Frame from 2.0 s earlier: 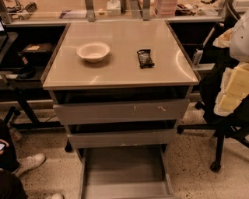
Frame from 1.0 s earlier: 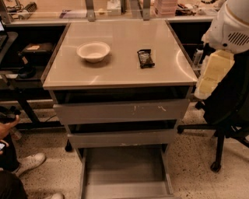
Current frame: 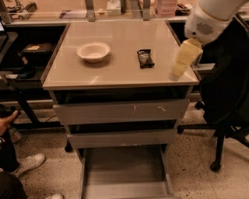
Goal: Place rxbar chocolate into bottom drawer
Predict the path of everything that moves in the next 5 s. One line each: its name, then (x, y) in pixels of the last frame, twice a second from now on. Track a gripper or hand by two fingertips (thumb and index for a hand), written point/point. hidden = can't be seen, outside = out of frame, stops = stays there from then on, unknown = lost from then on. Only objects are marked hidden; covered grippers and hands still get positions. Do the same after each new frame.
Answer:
robot gripper: (174, 79)/(187, 34) (151, 68)/(167, 30) (143, 64)/(160, 30) (138, 65)/(157, 33) (132, 66)/(154, 37) (129, 66)/(153, 41) (131, 65)/(156, 43) (133, 67)/(156, 47) (134, 68)/(155, 51) (135, 69)/(154, 55) (138, 68)/(150, 57)
human hand: (2, 119)/(17, 111) (4, 121)/(20, 113) outside outside outside (5, 113)/(22, 106) (11, 118)/(29, 112) (11, 121)/(28, 117) (7, 123)/(25, 120) (4, 124)/(21, 124) (3, 122)/(12, 119)

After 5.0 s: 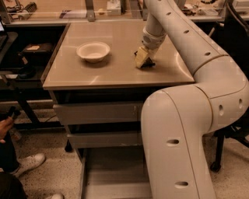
black chocolate rxbar: (145, 59) (144, 60) (145, 61) (154, 57) (163, 56) (161, 66) (161, 69) (166, 85) (168, 103) (167, 110) (160, 129)
robot gripper: (138, 68)/(150, 57) (140, 66)/(148, 58) (140, 66)/(148, 59) (149, 62)/(157, 55) (158, 62)/(165, 54) (156, 72)/(163, 64) (157, 76)/(165, 67) (161, 92)/(169, 83) (161, 109)/(169, 101) (160, 116)/(168, 107) (153, 134)/(161, 127)
human hand: (3, 122)/(12, 119) (1, 115)/(4, 111) outside outside outside outside outside outside outside outside (4, 133)/(18, 125)

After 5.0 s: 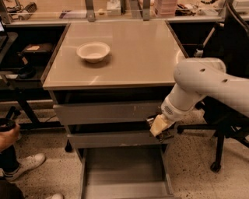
black chocolate rxbar: (160, 129) (150, 143) (148, 146) (147, 152) (146, 157) (142, 163) (137, 172) (136, 173) (133, 175) (130, 174) (127, 173)
robot gripper: (153, 134)/(161, 127) (145, 148)/(152, 142) (143, 150)/(151, 145) (142, 156)/(150, 152) (141, 161)/(149, 157) (137, 165)/(145, 163) (131, 174)/(140, 173) (130, 175)/(139, 174) (128, 176)/(137, 176) (125, 175)/(133, 175) (123, 173)/(131, 175)
human hand: (4, 133)/(18, 125) outside (5, 135)/(22, 126) (3, 133)/(14, 125) (1, 127)/(3, 122) (2, 132)/(11, 123) outside outside (0, 118)/(2, 113) (1, 116)/(4, 112) (1, 115)/(5, 111)

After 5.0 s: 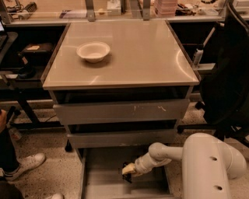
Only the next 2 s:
human hand: (1, 115)/(5, 111) (1, 116)/(6, 111) (1, 122)/(7, 116) (2, 131)/(7, 124) (2, 140)/(8, 131)

